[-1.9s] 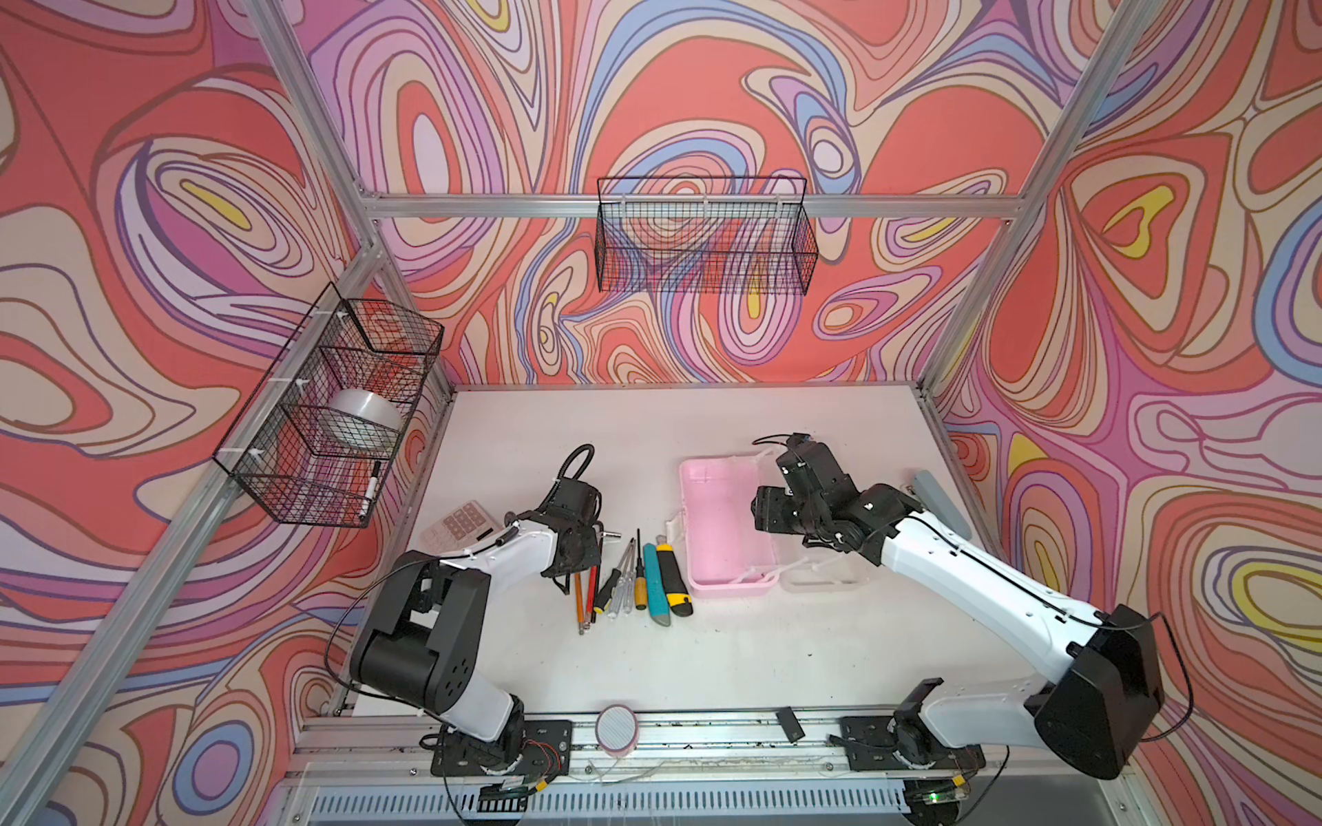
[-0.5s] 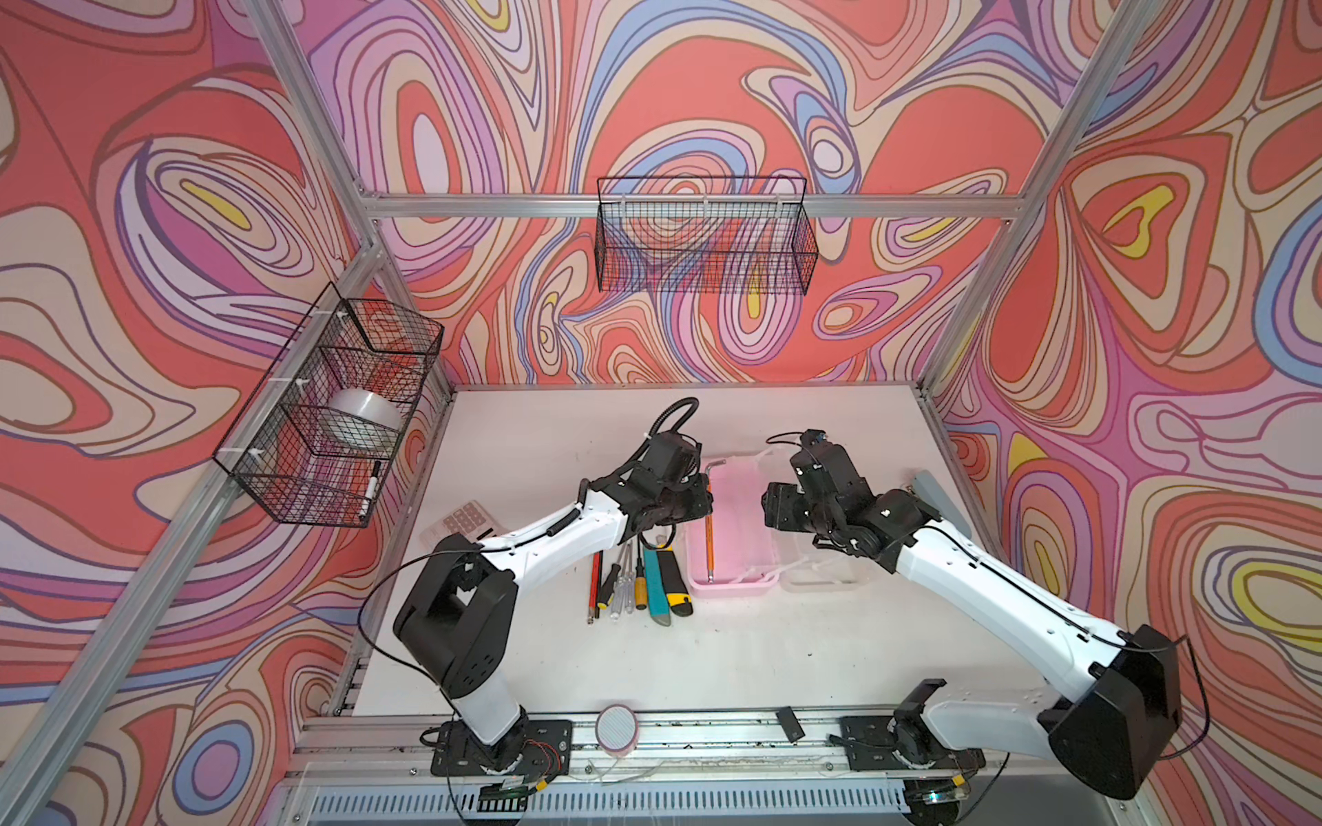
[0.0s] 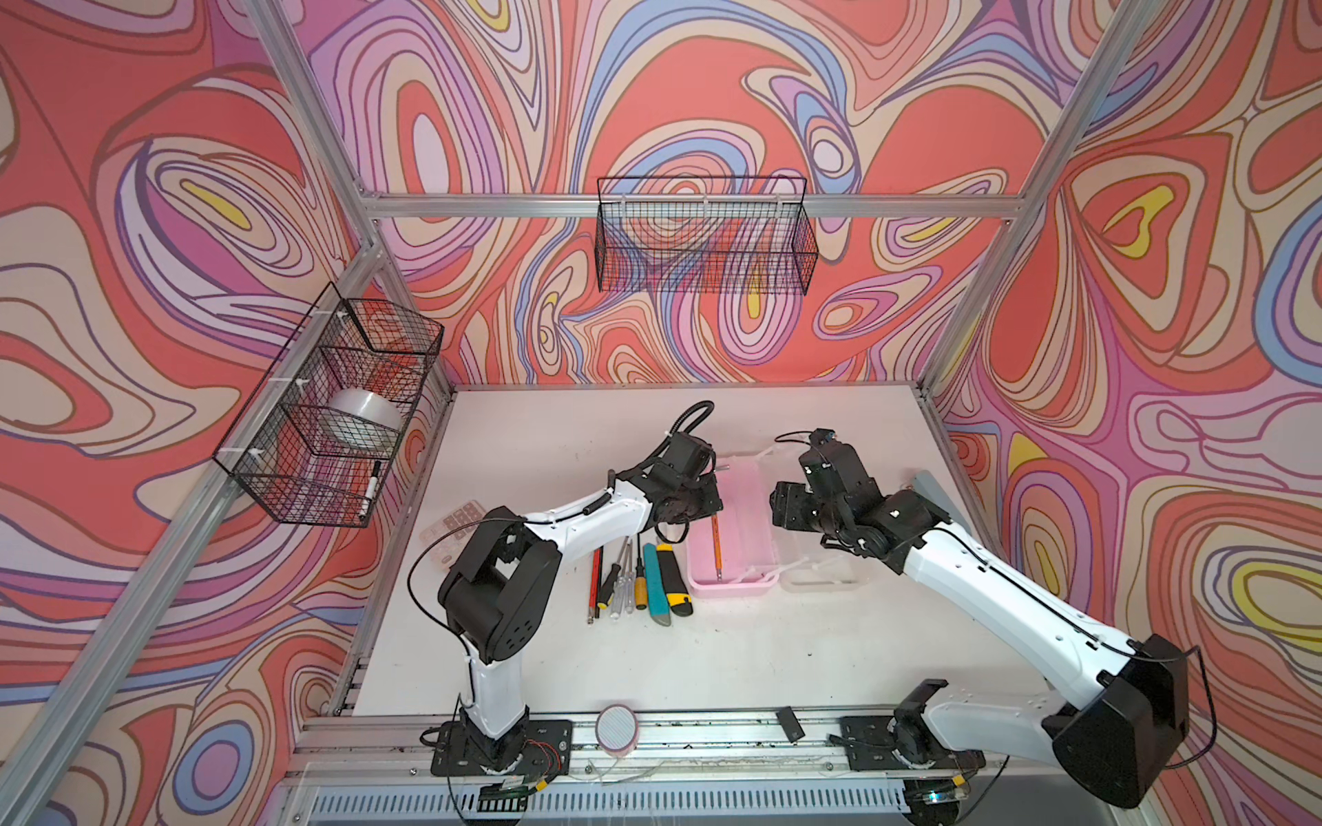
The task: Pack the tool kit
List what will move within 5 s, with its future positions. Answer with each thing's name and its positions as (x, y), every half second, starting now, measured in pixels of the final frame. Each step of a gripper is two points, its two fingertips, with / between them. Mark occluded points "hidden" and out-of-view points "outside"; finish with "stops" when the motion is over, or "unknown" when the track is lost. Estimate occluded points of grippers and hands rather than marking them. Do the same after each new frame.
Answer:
red hex key: (595, 578) (595, 578) (595, 578) (595, 578) (592, 578) (593, 577) (601, 566) (646, 538) (701, 534) (719, 535) (729, 535)
robot's left gripper: (711, 502)/(718, 500) (681, 491)/(704, 487) (579, 538)/(598, 533) (588, 549)/(601, 546) (590, 554)/(599, 552) (594, 549)/(597, 549) (592, 551)/(594, 550) (638, 507)/(641, 506) (704, 506)/(706, 505) (715, 503)/(726, 499) (697, 488)/(713, 485)
robot's right gripper: (772, 499)/(809, 501) (772, 500)/(807, 503) (758, 499)/(791, 502) (756, 501)/(788, 504) (751, 503)/(784, 507) (748, 505)/(780, 508) (747, 505)/(778, 508) (746, 498)/(778, 501) (756, 493)/(789, 495) stops

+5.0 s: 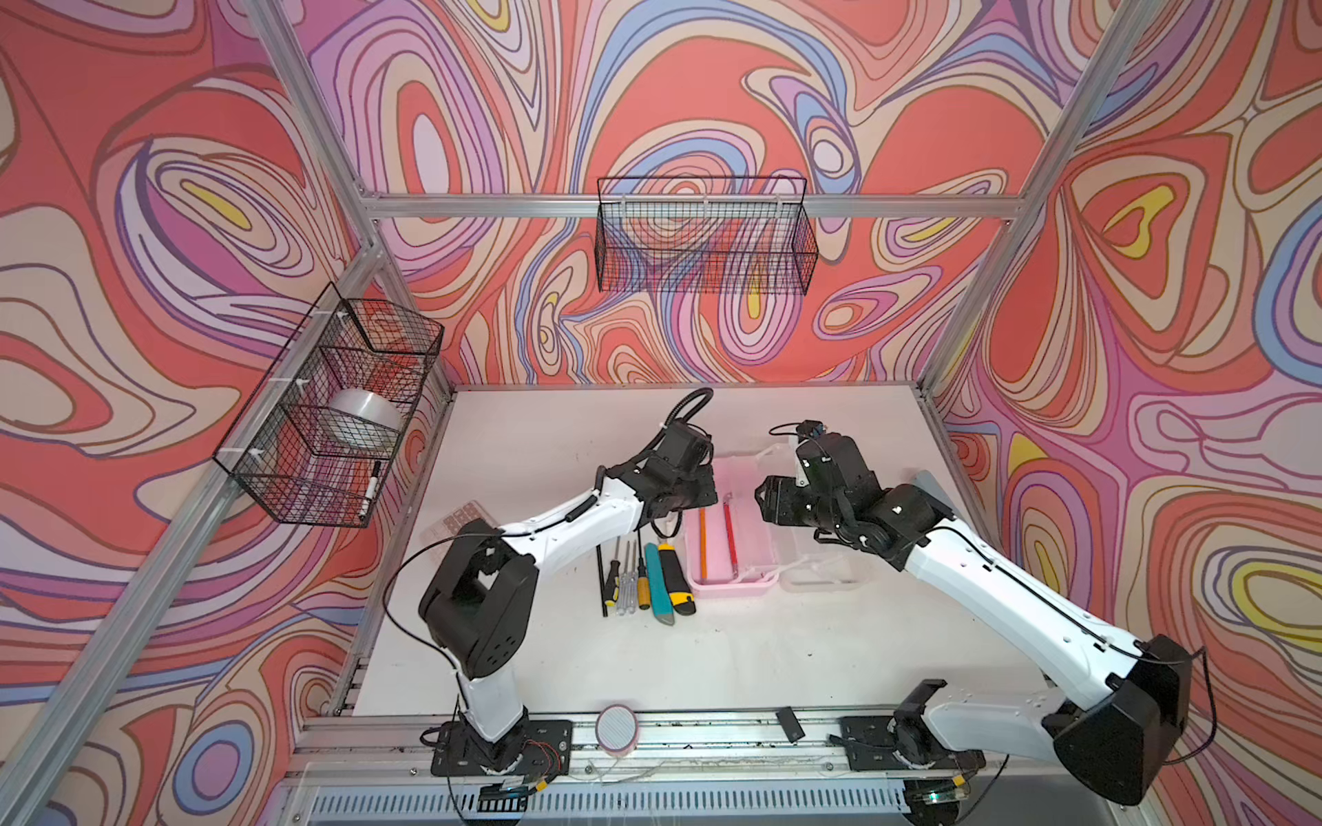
black hex key: (601, 570) (601, 570) (601, 570) (601, 570) (601, 570) (598, 568) (602, 551) (642, 534) (703, 528) (713, 531) (713, 532)
robot's left gripper: (698, 488)/(713, 485) (594, 525)/(610, 521) (589, 549)/(597, 547) (596, 552)/(602, 550) (598, 553)/(602, 552) (596, 550)/(598, 550) (590, 535)/(592, 534) (645, 502)/(646, 502) (705, 502)/(707, 501) (714, 514)/(716, 514) (706, 508)/(727, 503)
robot's right gripper: (756, 493)/(788, 495) (700, 512)/(732, 508) (678, 528)/(709, 524) (678, 528)/(710, 523) (679, 527)/(711, 522) (680, 527)/(712, 522) (680, 528)/(713, 523) (705, 501)/(738, 500) (731, 505)/(765, 505) stops

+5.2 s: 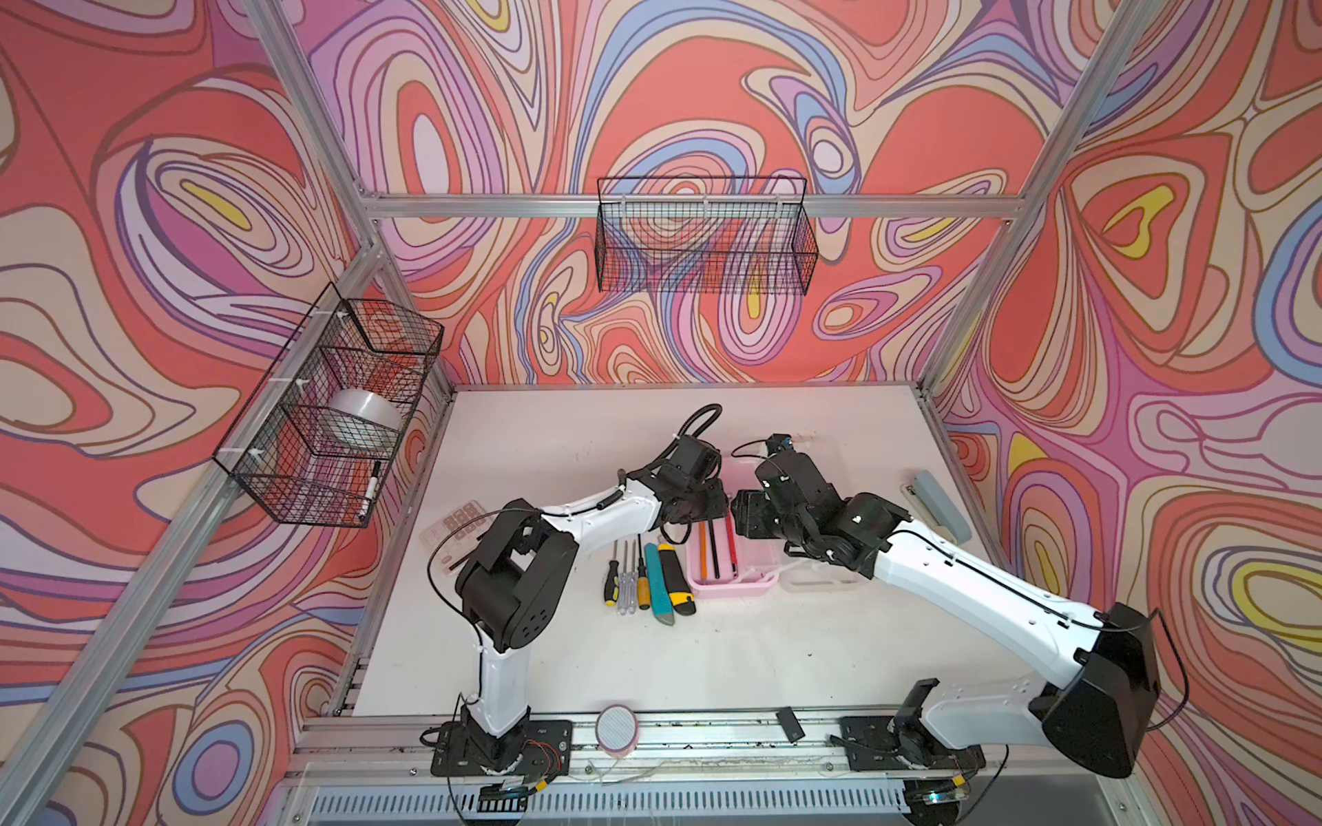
robot's left gripper: (706, 507)/(728, 502) (697, 492)/(723, 489) (597, 527)/(624, 523) (566, 558)/(591, 550) (574, 553)/(598, 545) stops
robot's right gripper: (732, 506)/(766, 506) (728, 510)/(761, 508) (675, 539)/(708, 529) (645, 594)/(676, 581) (646, 576)/(677, 568) (665, 573)/(694, 566) (662, 580)/(688, 573) stops

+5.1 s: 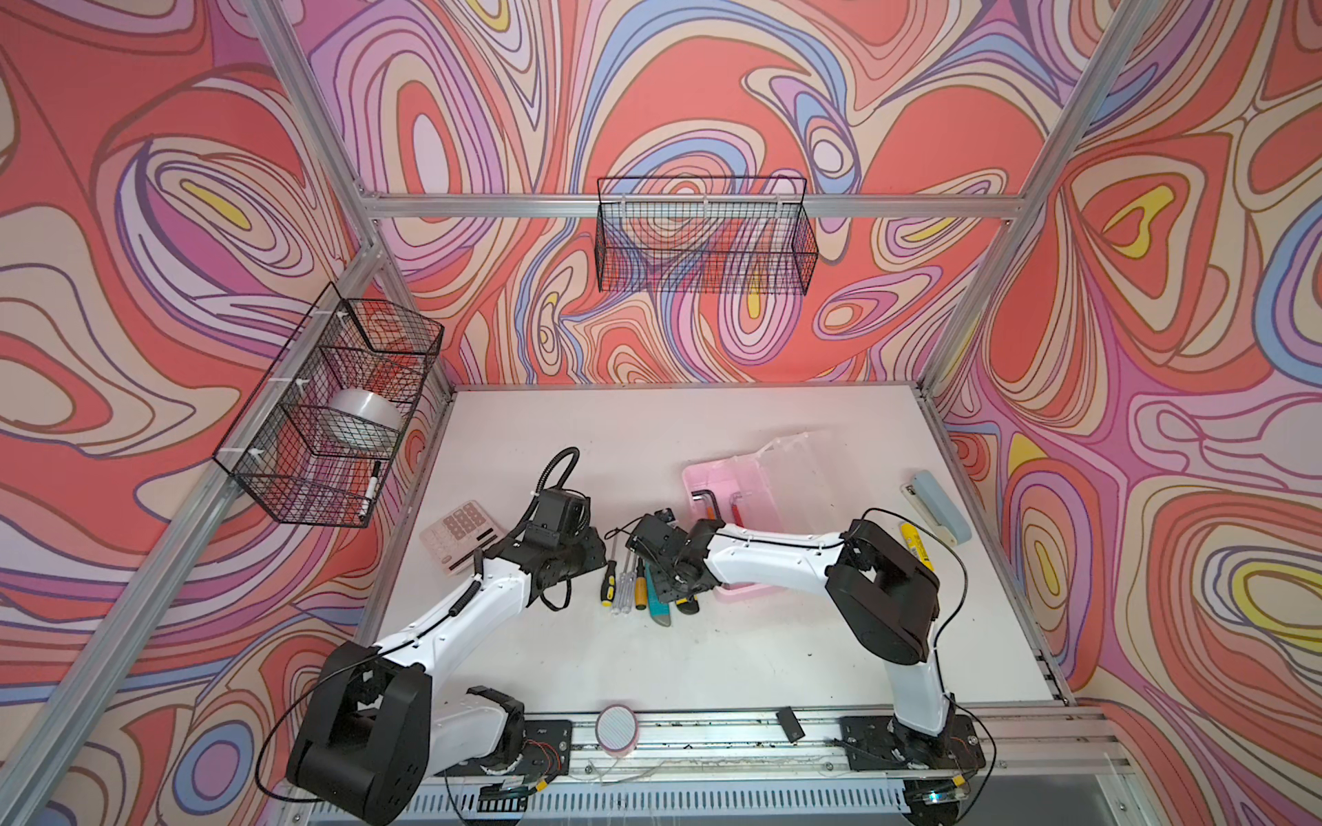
black and yellow utility knife: (675, 576) (667, 578) hidden hidden (783, 506) hidden (781, 504) stops
robot's right gripper: (669, 585)/(685, 579) (655, 591)/(672, 584) (694, 559)/(713, 552) (761, 504)/(779, 500) (763, 501)/(794, 493) (692, 512)/(723, 502) (646, 573)/(670, 564) (645, 589)/(665, 582) stops

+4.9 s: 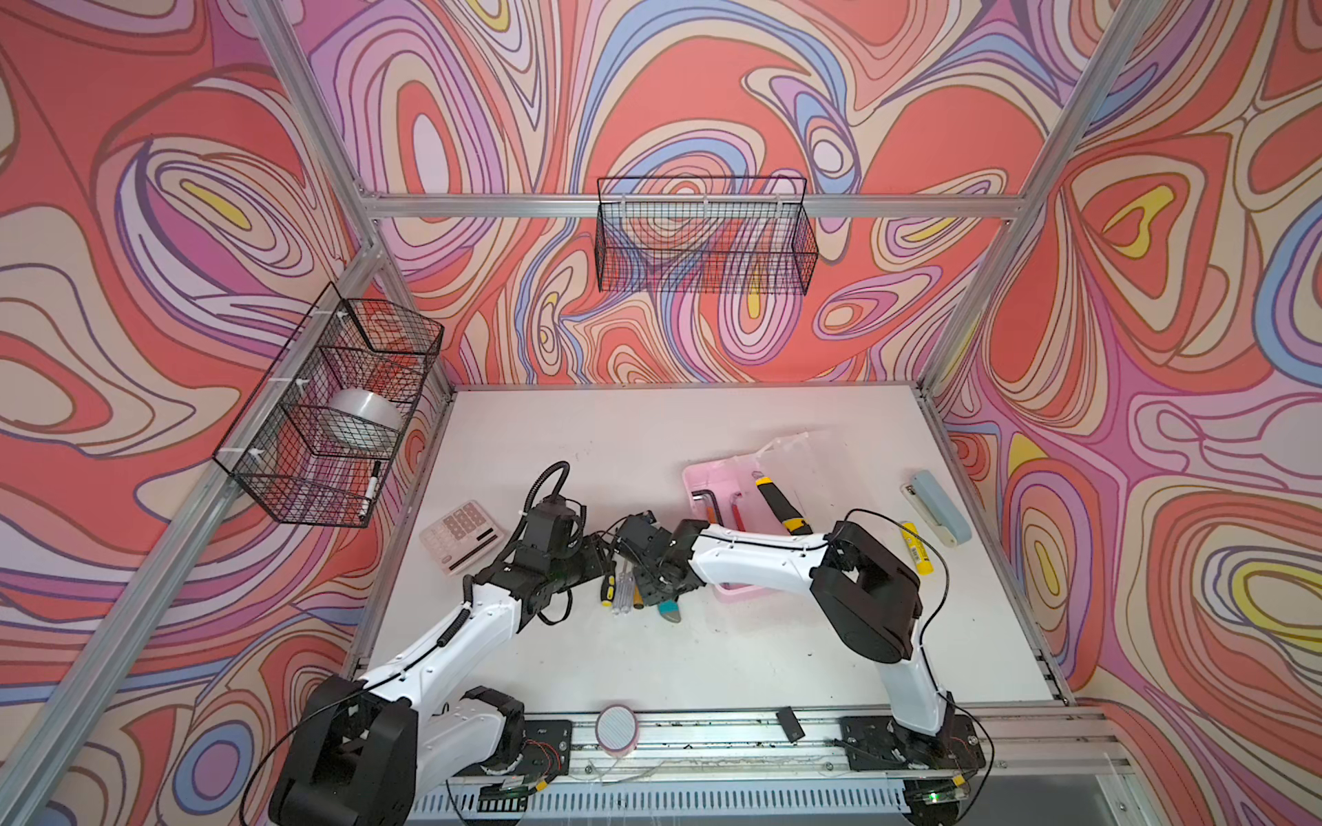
teal utility knife: (659, 582) (663, 580) (665, 578) (705, 549) (777, 510) (770, 512) stops
robot's right gripper: (650, 588)/(670, 580) (654, 586)/(667, 581) (658, 582)/(670, 577) (680, 550)/(694, 544) (768, 504)/(782, 501) (763, 508)/(776, 505) (755, 511)/(777, 505) (733, 477)/(757, 473) (653, 525)/(675, 517) (633, 568)/(650, 561) (633, 580)/(650, 573)

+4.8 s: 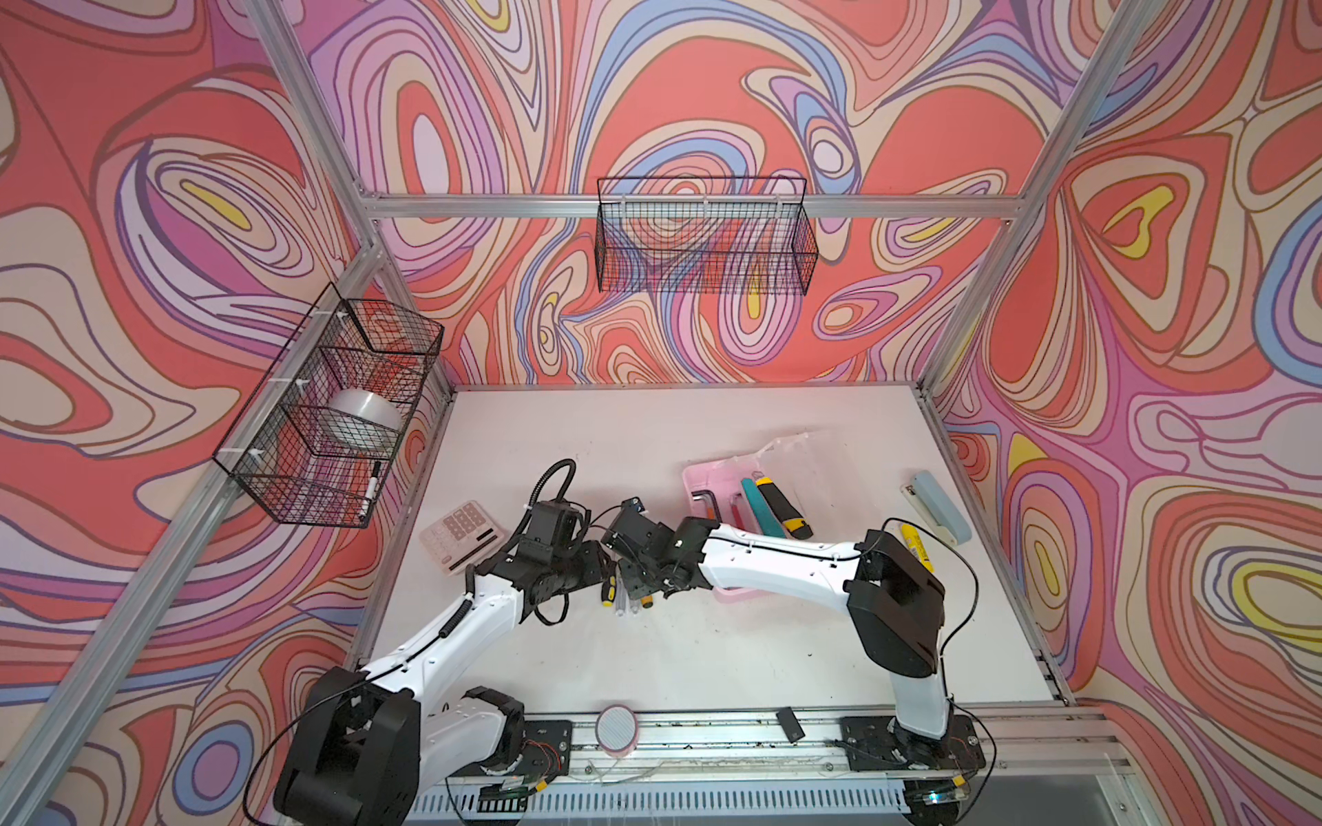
orange-handled screwdriver: (640, 572) hidden hidden hidden hidden hidden hidden hidden hidden hidden (824, 494)
robot's right gripper: (632, 576)/(649, 569) (636, 588)/(652, 581) (641, 593)/(656, 587) (641, 584)/(654, 579) (644, 584)/(652, 580) (662, 554)/(671, 550) (790, 476)/(800, 475) (813, 502)/(822, 500) (811, 507)/(831, 503) (800, 482)/(821, 480) (723, 503)/(745, 497)

